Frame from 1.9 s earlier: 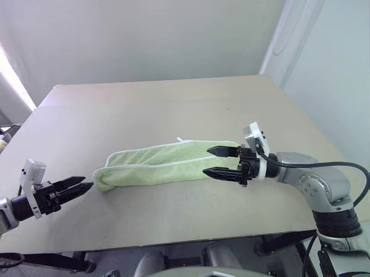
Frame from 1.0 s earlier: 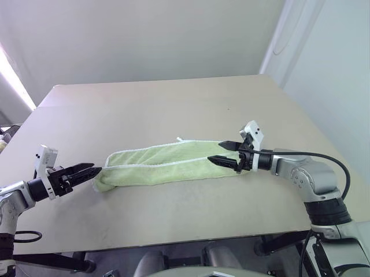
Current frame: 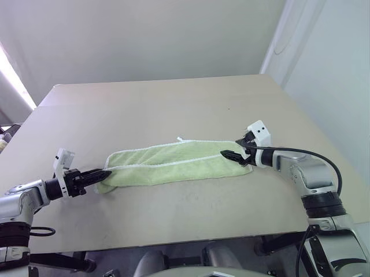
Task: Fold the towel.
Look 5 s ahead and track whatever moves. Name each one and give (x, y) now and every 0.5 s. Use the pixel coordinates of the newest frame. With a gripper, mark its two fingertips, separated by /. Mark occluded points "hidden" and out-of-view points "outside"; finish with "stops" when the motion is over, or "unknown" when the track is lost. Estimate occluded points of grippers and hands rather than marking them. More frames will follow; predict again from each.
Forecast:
light green towel: (172, 164) (172, 164) (172, 164) (172, 164) (174, 161) (171, 128) (165, 107) (165, 126) (167, 154) (167, 167) (171, 169)
left gripper: (112, 171)/(104, 170) (110, 172)/(107, 170) (109, 172)/(108, 171) (111, 172)/(109, 171) (111, 165)/(109, 164) (104, 107)/(102, 105) (96, 84)/(95, 82) (93, 110)/(91, 109) (91, 146)/(89, 145) (90, 158)/(88, 157) (98, 161)/(96, 160)
right gripper: (220, 152)/(235, 141) (224, 154)/(239, 144) (226, 156)/(238, 149) (231, 158)/(235, 156) (236, 144)/(238, 143) (238, 105)/(240, 104) (236, 87)/(238, 86) (238, 115)/(240, 114) (241, 153)/(243, 152) (242, 170)/(244, 169) (244, 167)/(246, 166)

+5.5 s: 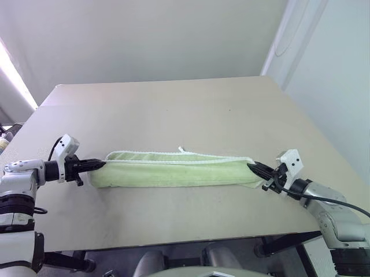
light green towel: (174, 170) (176, 169) (178, 166) (180, 164) (181, 163) (180, 163) (180, 163) (180, 163) (177, 164) (174, 164) (172, 164)
left gripper: (106, 163)/(104, 162) (113, 162)/(111, 161) (116, 154)/(114, 153) (119, 151)/(115, 148) (122, 145)/(108, 138) (129, 148)/(119, 137) (143, 160)/(135, 148) stops
right gripper: (247, 164)/(249, 163) (248, 163)/(250, 161) (248, 159)/(249, 158) (247, 158)/(252, 157) (249, 153)/(265, 151) (250, 162)/(260, 171) (242, 172)/(250, 184) (247, 157)/(257, 179) (243, 161)/(251, 179) (239, 165)/(246, 179) (235, 168)/(237, 174)

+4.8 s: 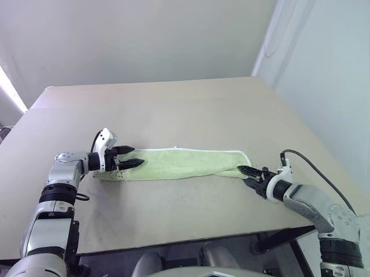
light green towel: (172, 164) (176, 163) (182, 162) (179, 160) (165, 161) (162, 162) (160, 164) (159, 164) (159, 164) (157, 165) (156, 165)
left gripper: (145, 161)/(135, 149) (144, 161)/(134, 149) (143, 161)/(132, 150) (141, 161)/(131, 150) (142, 161)/(132, 150) (142, 160)/(131, 149) (141, 160)/(130, 150) (141, 160)/(130, 150) (138, 160)/(128, 150) (129, 159)/(118, 152) (118, 164)/(108, 167)
right gripper: (237, 167)/(243, 179) (238, 163)/(240, 167) (243, 153)/(244, 155) (228, 149)/(229, 150) (195, 158)/(197, 157) (180, 167)/(182, 166) (171, 171)/(178, 165) (165, 158)/(179, 147) (167, 145)/(183, 136) (168, 164)/(182, 154) (163, 144)/(178, 133)

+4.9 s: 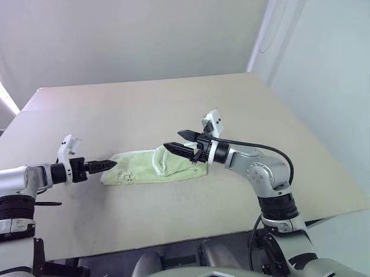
light green towel: (156, 165) (156, 165) (155, 166) (160, 164) (159, 164) (138, 164) (146, 163) (156, 162) (159, 161) stops
left gripper: (117, 163)/(109, 165) (119, 168)/(105, 176) (108, 170)/(96, 178) (126, 168)/(111, 179) (123, 170)/(120, 173) (94, 164)/(91, 166) (119, 163)/(117, 163) (149, 160)/(148, 159) (160, 160)/(158, 153) (158, 157)/(154, 143) (142, 167)/(135, 153)
right gripper: (163, 144)/(177, 133) (164, 144)/(179, 134) (165, 148)/(180, 138) (165, 148)/(180, 138) (168, 148)/(182, 139) (169, 154)/(182, 143) (176, 156)/(190, 145) (183, 158)/(198, 147) (188, 158)/(203, 147) (184, 151)/(199, 141) (154, 141)/(170, 127)

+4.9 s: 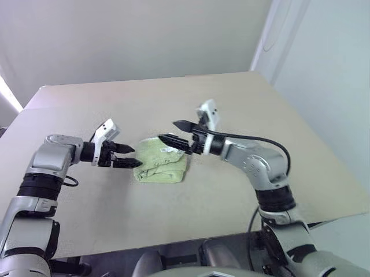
light green towel: (161, 160) (158, 162) (158, 162) (156, 162) (156, 162) (156, 162) (156, 162) (156, 161) (153, 154) (178, 108) (252, 107)
left gripper: (142, 163)/(135, 151) (143, 182)/(134, 164) (143, 176)/(135, 161) (137, 162)/(129, 151) (128, 172)/(120, 160) (128, 172)/(118, 160) (127, 170)/(117, 159) (127, 168)/(117, 157) (128, 167)/(118, 156) (133, 163)/(123, 152) (136, 163)/(126, 152)
right gripper: (157, 136)/(173, 123) (143, 161)/(157, 145) (151, 170)/(164, 154) (158, 160)/(169, 138) (156, 186)/(158, 159) (149, 181)/(149, 154) (154, 179)/(154, 158) (158, 173)/(158, 161) (159, 158)/(159, 154) (186, 104)/(189, 102) (253, 109)/(256, 106)

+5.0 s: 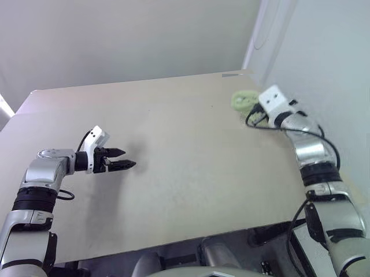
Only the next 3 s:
light green towel: (252, 107) (243, 125) (236, 139) (236, 139) (235, 139) (232, 144) (235, 142)
right gripper: (253, 109)/(256, 106) (239, 133)/(247, 126) (224, 154)/(243, 139) (222, 137)/(241, 124) (225, 121)/(243, 114) (220, 137)/(237, 129) (219, 114)/(238, 111)

